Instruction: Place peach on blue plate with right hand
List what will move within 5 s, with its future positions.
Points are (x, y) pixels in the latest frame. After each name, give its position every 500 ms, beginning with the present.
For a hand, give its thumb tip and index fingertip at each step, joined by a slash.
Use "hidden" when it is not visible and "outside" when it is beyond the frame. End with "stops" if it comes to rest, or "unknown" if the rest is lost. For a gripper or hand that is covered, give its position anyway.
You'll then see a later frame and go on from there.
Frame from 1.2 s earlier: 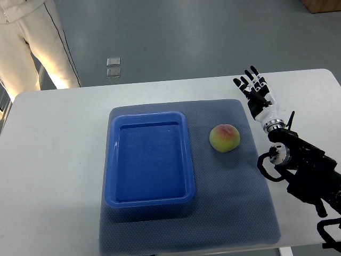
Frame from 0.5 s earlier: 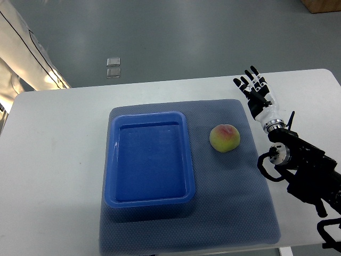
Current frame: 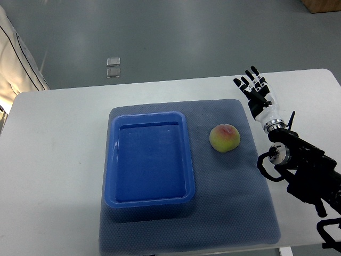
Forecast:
yellow-red peach: (225, 138) (225, 138) (225, 138) (225, 138) (225, 138) (225, 138) (225, 138) (225, 138) (225, 138) (219, 137) (188, 145)
right robot hand: (234, 80)/(253, 67) (234, 79)/(253, 67) (234, 76)/(252, 63) (234, 84)/(244, 61) (234, 100)/(230, 60) (241, 125)/(217, 97) (244, 143)/(208, 124) (242, 150)/(206, 131) (236, 152)/(205, 134) (225, 151)/(201, 137) (194, 159)/(169, 145)

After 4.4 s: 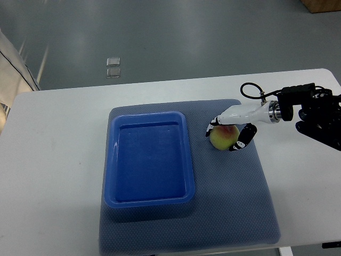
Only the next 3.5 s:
yellow-red peach: (225, 136) (194, 144) (162, 152) (147, 155) stops
right robot hand: (231, 150)/(207, 135) (200, 157)/(175, 143) (169, 165)/(144, 151) (158, 167)/(126, 149) (158, 142)/(132, 109) (182, 100)/(179, 63) (208, 78)/(220, 51) (226, 71)/(242, 55)

